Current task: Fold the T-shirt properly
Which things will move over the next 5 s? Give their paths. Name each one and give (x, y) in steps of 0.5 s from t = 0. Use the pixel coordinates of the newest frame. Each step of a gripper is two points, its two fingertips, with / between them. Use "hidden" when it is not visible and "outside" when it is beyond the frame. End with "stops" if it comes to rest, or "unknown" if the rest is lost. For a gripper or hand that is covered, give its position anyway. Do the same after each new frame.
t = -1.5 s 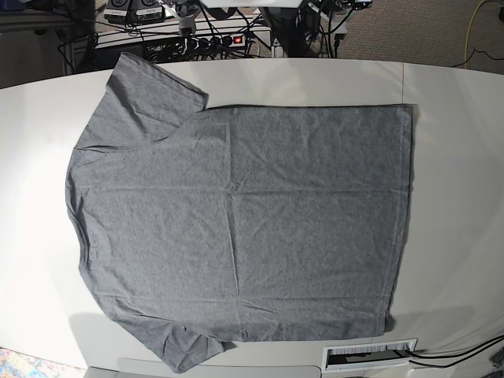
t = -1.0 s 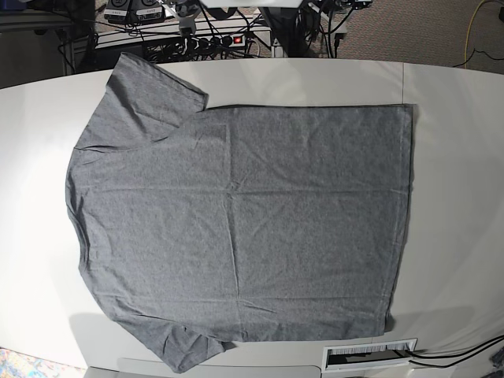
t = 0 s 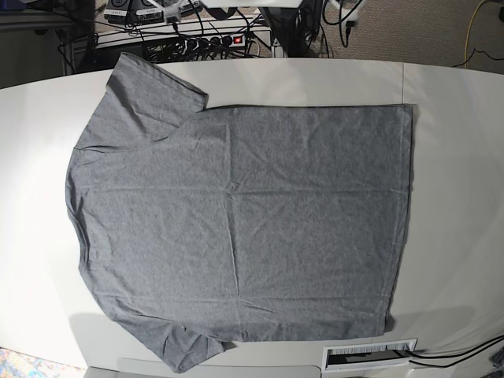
robot's left gripper: (328, 0)/(327, 0) outside outside outside (408, 53)/(407, 53) (412, 105)/(411, 104) (410, 109)/(408, 107) (369, 98)/(362, 86) (398, 115)/(394, 103) (404, 116)/(400, 104) (400, 111)/(398, 99)
robot's right gripper: outside outside outside (88, 17)/(88, 17) (76, 54)/(76, 54) (84, 77)/(83, 77) (84, 81)/(82, 82) (82, 82)/(81, 83) stops

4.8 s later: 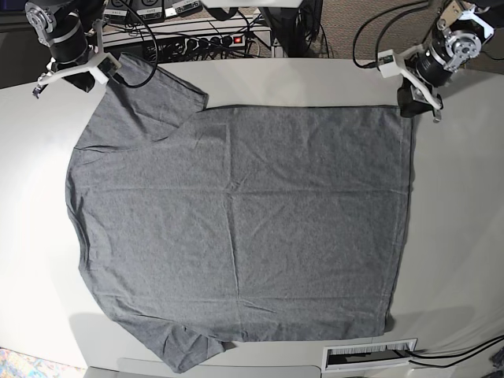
grey T-shirt: (233, 215) (233, 215) (233, 215) (233, 215) (238, 209) (241, 206) stops
robot's left gripper: (397, 110)/(395, 98) (397, 107)/(395, 95) (393, 117)/(392, 105) (393, 125)/(393, 121) (395, 113)/(395, 112) (402, 95)/(402, 93) (390, 92)/(389, 91) stops
robot's right gripper: (79, 83)/(77, 85) (79, 83)/(77, 85) (77, 82)/(76, 84) (74, 84)/(73, 85) (73, 88)/(72, 90) (90, 65)/(80, 81) (114, 53)/(102, 73) (117, 56)/(108, 76) (108, 75)/(97, 94) (112, 76)/(102, 91) (111, 73)/(102, 87)

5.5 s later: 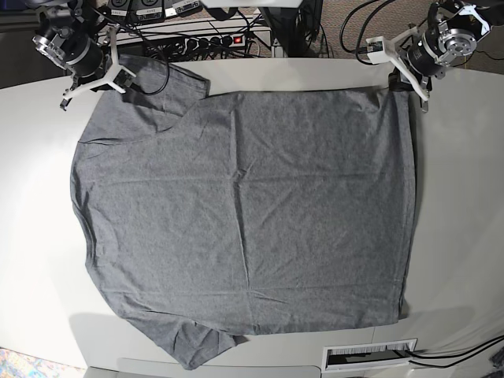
grey T-shirt: (241, 205) (244, 187) (244, 165) (244, 160) (241, 181) (239, 199) (237, 200) (231, 199) stops
robot's left gripper: (389, 92)/(388, 91) (391, 71)/(391, 70) (408, 42)/(408, 41) (411, 51)/(411, 50) (410, 109)/(410, 108) (415, 161)/(414, 160) (421, 163)/(421, 161) (419, 168)/(419, 166) (419, 178)/(418, 177) (347, 136)/(346, 135) (326, 129)/(325, 127)
robot's right gripper: (107, 82)/(106, 83) (96, 66)/(95, 67) (67, 45)/(66, 46) (66, 58)/(65, 59) (61, 111)/(60, 112) (52, 148)/(51, 149) (46, 169)/(45, 170) (30, 187)/(29, 188) (40, 191)/(39, 192) (65, 196)/(64, 197) (61, 196)/(60, 197)

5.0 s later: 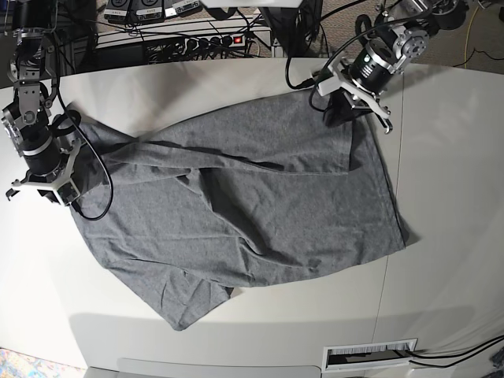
grey T-shirt: (232, 198) (232, 201) (239, 205) (245, 209) (250, 210) (254, 209) (257, 207) stops
robot's left gripper: (326, 129)/(325, 127) (338, 114)/(338, 113) (355, 127)/(355, 126) (386, 116)/(386, 116) (398, 113)/(398, 112) (400, 110)/(400, 110) (392, 116)/(391, 116) (378, 138)/(377, 138) (392, 177)/(388, 163) (393, 166)/(387, 152) (390, 159)/(390, 158)
robot's right gripper: (61, 196)/(60, 197) (60, 196)/(60, 196) (61, 197)/(60, 198) (64, 219)/(63, 220) (107, 208)/(106, 209) (106, 214)/(94, 222) (114, 183)/(113, 183) (117, 150)/(117, 150) stops

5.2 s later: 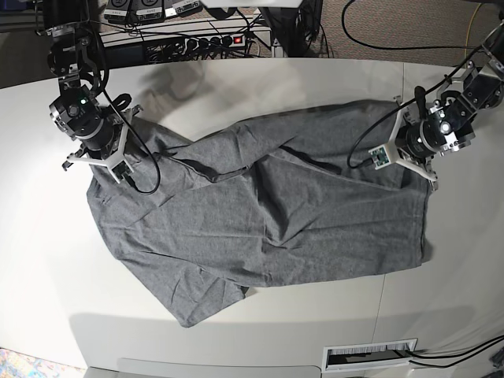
grey T-shirt: (258, 205) (259, 204) (260, 204) (260, 204) (260, 205) (260, 209) (261, 212) (261, 212) (262, 211) (266, 209) (274, 206)
robot's left gripper: (390, 157)/(390, 156) (387, 174)/(387, 173) (396, 195)/(389, 179) (393, 188)/(386, 172) (389, 201)/(388, 200) (424, 222)/(423, 221) (427, 214)/(420, 201) (393, 178)/(393, 177) (384, 168)/(384, 167) (402, 149)/(401, 148) (407, 146)/(407, 145)
robot's right gripper: (115, 151)/(115, 151) (114, 151)/(114, 152) (115, 153)/(115, 153) (115, 153)/(115, 153) (112, 153)/(112, 154) (111, 154)/(111, 154) (111, 156)/(111, 156) (112, 168)/(112, 168) (108, 167)/(107, 167) (99, 154)/(99, 155) (128, 168)/(127, 169)

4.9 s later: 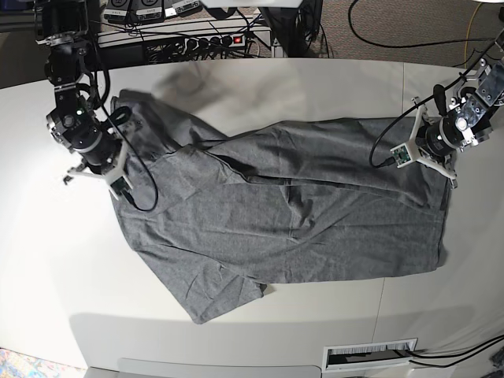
grey T-shirt: (274, 206) (274, 206) (269, 200) (264, 191) (262, 174) (260, 158) (260, 155) (260, 152) (260, 150) stops
robot's left gripper: (407, 146)/(407, 145) (407, 146)/(407, 145) (411, 137)/(411, 136) (423, 120)/(422, 119) (417, 101)/(417, 100) (417, 88)/(417, 87) (418, 71)/(418, 71) (417, 80)/(417, 79) (414, 91)/(414, 90) (406, 115)/(405, 114) (415, 183)/(414, 182)
robot's right gripper: (116, 165)/(115, 165) (148, 153)/(147, 153) (125, 142)/(124, 143) (121, 134)/(121, 134) (119, 120)/(118, 120) (113, 97)/(112, 98) (112, 97)/(112, 97) (113, 97)/(112, 97) (110, 92)/(110, 93) (109, 92)/(109, 92) (95, 115)/(95, 116)

